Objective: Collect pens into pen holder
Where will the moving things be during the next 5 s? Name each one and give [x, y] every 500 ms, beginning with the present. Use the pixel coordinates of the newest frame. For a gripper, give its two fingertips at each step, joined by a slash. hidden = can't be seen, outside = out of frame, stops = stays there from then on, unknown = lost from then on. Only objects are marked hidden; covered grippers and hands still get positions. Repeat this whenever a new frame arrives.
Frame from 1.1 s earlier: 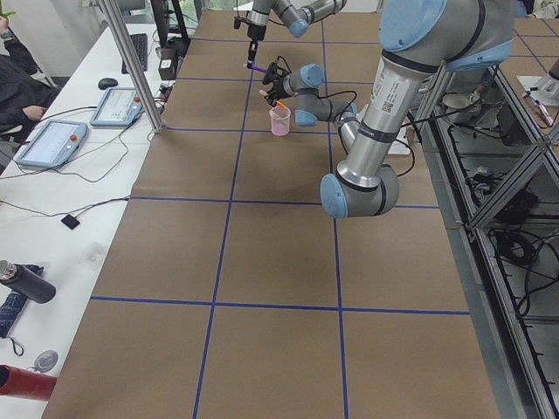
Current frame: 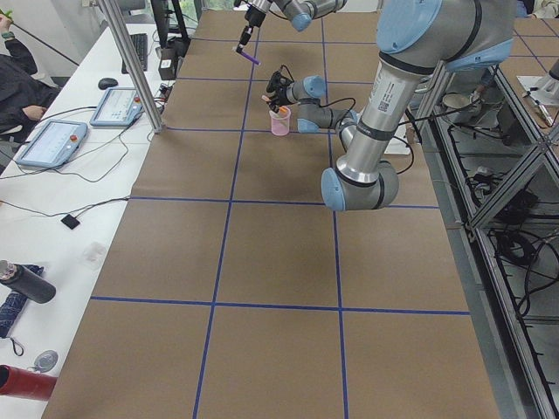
orange pen: [275, 105] hidden hidden hidden hidden hidden [279, 118] stops
purple pen: [248, 57] [248, 59] [248, 61] [250, 66] [265, 86] [275, 103] [279, 116] stops
robot's left gripper: [268, 103]/[270, 100] [272, 105]/[277, 93] [263, 103]/[271, 85] [234, 113]/[241, 93] [220, 128]/[229, 109] [219, 145]/[228, 127] [219, 150]/[228, 132] [217, 151]/[226, 133] [202, 158]/[213, 139] [189, 188]/[201, 168] [178, 238]/[194, 214]
robot's right gripper: [237, 54]/[237, 53] [235, 49]/[235, 49] [235, 48]/[234, 47] [242, 63]/[241, 62] [257, 82]/[256, 81] [268, 97]/[267, 95] [271, 101]/[268, 98] [275, 98]/[268, 90] [265, 79]/[259, 69] [261, 50]/[259, 40] [261, 29]/[260, 19]

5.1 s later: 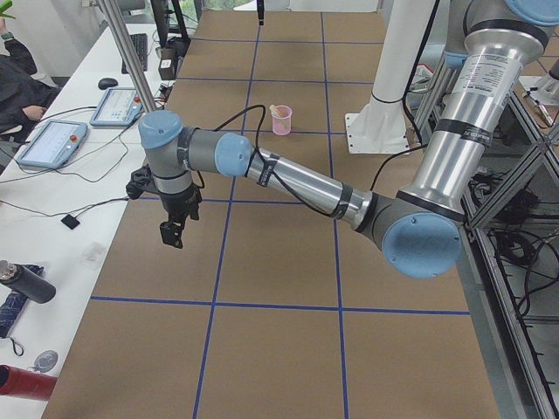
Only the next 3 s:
robot's left gripper: [179, 247]/[195, 221] [199, 287]/[213, 259] [218, 304]/[231, 275] [225, 299]/[236, 270] [247, 296]/[256, 265] stops
robot's right gripper: [261, 26]/[261, 16] [270, 10]/[268, 0] [275, 9]/[275, 2] stops

